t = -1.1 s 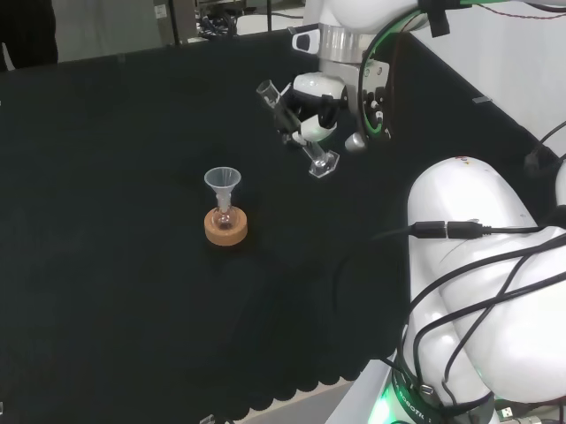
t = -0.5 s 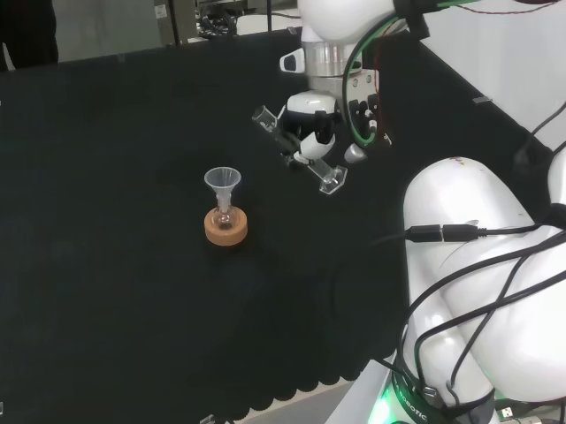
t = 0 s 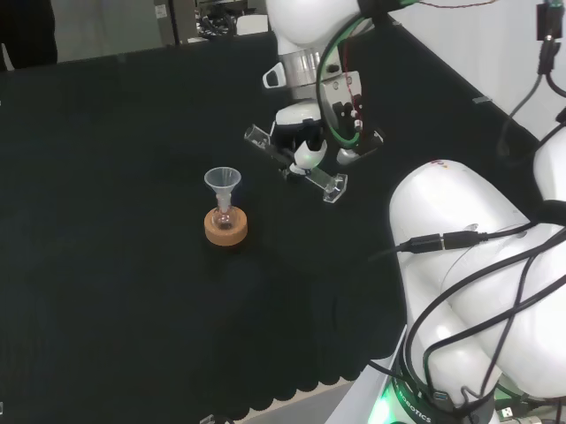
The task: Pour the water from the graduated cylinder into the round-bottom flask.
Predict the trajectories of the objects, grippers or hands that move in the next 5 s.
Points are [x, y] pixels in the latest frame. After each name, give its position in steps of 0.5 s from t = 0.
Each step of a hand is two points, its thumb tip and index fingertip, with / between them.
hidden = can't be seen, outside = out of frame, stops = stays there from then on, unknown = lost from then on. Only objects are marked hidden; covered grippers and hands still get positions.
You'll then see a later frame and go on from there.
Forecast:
clear graduated cylinder: [294, 162] [293, 167] [294, 170] [294, 172] [291, 171] [289, 170] [288, 170] [284, 170] [286, 170] [288, 168] [291, 167]
robot hand: [288, 175]/[281, 154] [290, 182]/[279, 161] [292, 185]/[277, 165] [293, 187]/[276, 167] [290, 185]/[272, 166] [288, 184]/[269, 166] [287, 184]/[267, 166] [282, 183]/[263, 166] [284, 182]/[264, 166] [286, 180]/[266, 164] [288, 179]/[269, 163]

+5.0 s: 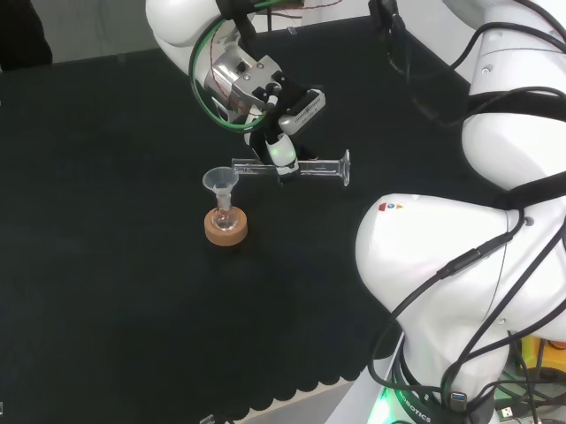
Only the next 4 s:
clear graduated cylinder: [291, 167] [285, 168] [283, 168] [282, 167] [282, 166] [280, 165] [276, 164] [276, 158] [280, 149]
robot hand: [288, 179]/[269, 163] [282, 180]/[263, 164] [279, 180]/[260, 164] [279, 180]/[259, 164] [279, 179]/[259, 163] [276, 178]/[257, 161] [273, 177]/[254, 160] [274, 172]/[256, 153] [279, 163]/[262, 143]

